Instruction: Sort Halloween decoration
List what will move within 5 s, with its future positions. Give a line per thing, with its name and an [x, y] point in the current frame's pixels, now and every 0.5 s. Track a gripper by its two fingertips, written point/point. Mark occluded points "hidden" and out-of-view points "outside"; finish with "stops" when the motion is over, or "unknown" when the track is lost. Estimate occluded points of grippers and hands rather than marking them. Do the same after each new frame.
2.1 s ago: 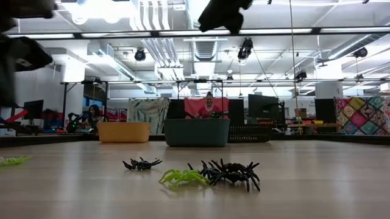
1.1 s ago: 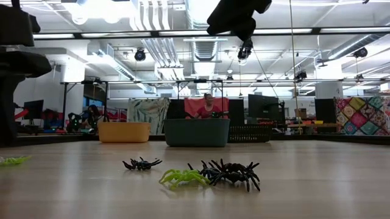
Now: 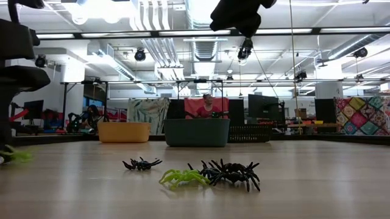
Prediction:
green toy spider: [15, 155] [72, 60] hidden hidden hidden hidden [192, 23] [204, 89] hidden hidden hidden
robot's left gripper: [8, 163]/[8, 163] [65, 73]/[65, 73] outside outside outside outside [162, 22]/[162, 14] [110, 81]/[110, 74] [78, 102]/[78, 93] [35, 109]/[19, 102] [16, 111]/outside
robot's right gripper: [215, 21]/[214, 28] [210, 21]/[207, 27] outside outside outside outside [194, 45]/[194, 46] [210, 93]/[210, 93] [207, 91]/[212, 94] [205, 88]/[211, 91] [205, 87]/[211, 91]

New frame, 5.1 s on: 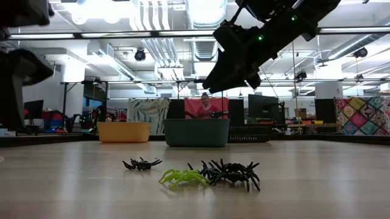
small pale decoration: [1, 159] hidden [22, 143] [74, 100] [116, 66] hidden hidden hidden hidden hidden hidden
robot's left gripper: [17, 127]/outside [19, 167]/outside [9, 171]/outside [22, 148]/[8, 151] [135, 51]/[132, 52] [182, 2]/outside outside outside outside outside outside
robot's right gripper: [205, 87]/[211, 91] [205, 87]/[211, 91] [205, 87]/[211, 91] [205, 77]/[210, 81] [208, 32]/[210, 39] outside/[216, 4] outside outside outside outside outside

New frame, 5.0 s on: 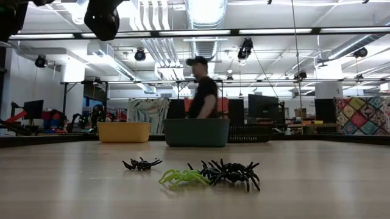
robot's left gripper: outside [131, 37]/[123, 8] [132, 44]/[125, 16] [132, 48]/[126, 18] [77, 124]/[81, 102] outside outside outside outside outside outside
robot's right gripper: outside [193, 41]/[194, 41] [236, 114]/[237, 114] [232, 118]/[238, 119] [220, 81]/[225, 84] [215, 64]/[220, 67] [215, 63]/[219, 67] [215, 63]/[219, 67] [213, 60]/[217, 64] [211, 40]/[212, 46] outside

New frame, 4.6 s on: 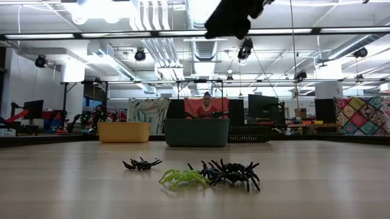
robot's left gripper: outside outside outside outside outside outside [162, 21]/[167, 12] [139, 70]/[143, 74] [135, 103]/[136, 101] [152, 89]/[152, 87] [155, 97]/[156, 93]
robot's right gripper: [208, 31]/[208, 39] outside outside outside outside outside [170, 5]/[170, 5] [179, 70]/[179, 70] [197, 113]/[197, 113] [195, 117]/[195, 117] [200, 112]/[203, 114]

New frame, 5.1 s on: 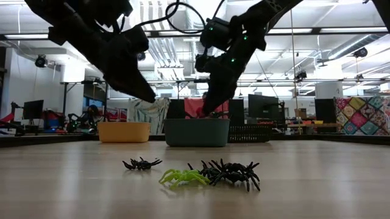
black toy spider: [142, 164] [142, 164] [142, 164] [142, 164] [142, 164] [142, 164] [142, 163] [140, 161] [140, 114] [127, 87] hidden
robot's left gripper: [154, 100]/[155, 97] [133, 117]/[133, 115] [143, 100]/[139, 91] [156, 109]/[150, 97] [156, 149]/[148, 143] [144, 163]/[135, 160] [143, 173]/[139, 173] [142, 160]/[142, 160] [143, 111]/[143, 111] [130, 83]/[130, 83] [126, 95]/[126, 95]
robot's right gripper: [205, 112]/[206, 113] [233, 101]/[232, 103] [295, 79]/[296, 86] [317, 73]/[314, 81] [301, 62]/[295, 70] [303, 59]/[297, 65] [298, 64]/[292, 70] [291, 63]/[284, 69] [283, 63]/[277, 68] [255, 46]/[250, 50] [243, 56]/[240, 59]

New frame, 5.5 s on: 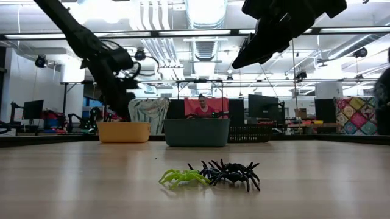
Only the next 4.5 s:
robot's left gripper: [129, 121]/[129, 121] [128, 131]/[128, 131] [127, 130]/[128, 130] [122, 127]/[124, 128] [143, 83]/[146, 82] [157, 42]/[160, 40] stops
robot's right gripper: [236, 64]/[234, 66] [235, 65]/[233, 67] [235, 65]/[234, 67] [235, 65]/[234, 68] [245, 47]/[244, 55] [318, 76]/[319, 85] outside outside outside outside

